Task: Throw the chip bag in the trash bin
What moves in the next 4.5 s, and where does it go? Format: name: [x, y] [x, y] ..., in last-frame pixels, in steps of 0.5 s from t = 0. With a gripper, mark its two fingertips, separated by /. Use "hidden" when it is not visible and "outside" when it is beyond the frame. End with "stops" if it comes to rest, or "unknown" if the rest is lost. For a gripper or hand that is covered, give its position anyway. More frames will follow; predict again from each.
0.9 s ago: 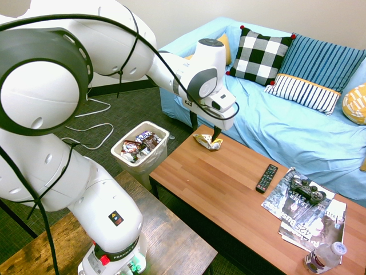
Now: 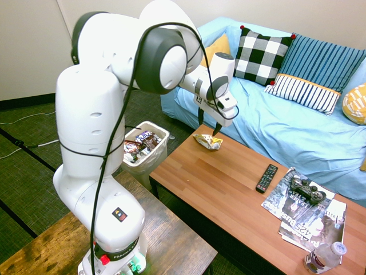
crumpled yellow chip bag: [208, 142] [208, 142] [208, 142] [208, 142] [210, 141] [211, 139] [194, 135] [168, 130] [143, 125] [139, 127]
gripper: [214, 134]/[202, 124] [213, 138]/[204, 128] [216, 145]/[207, 136] [216, 148]/[207, 139] [215, 146]/[209, 138] [214, 143]/[212, 140] [210, 132]/[210, 131] [178, 118]/[178, 118] [147, 121]/[147, 121] [139, 122]/[139, 122]

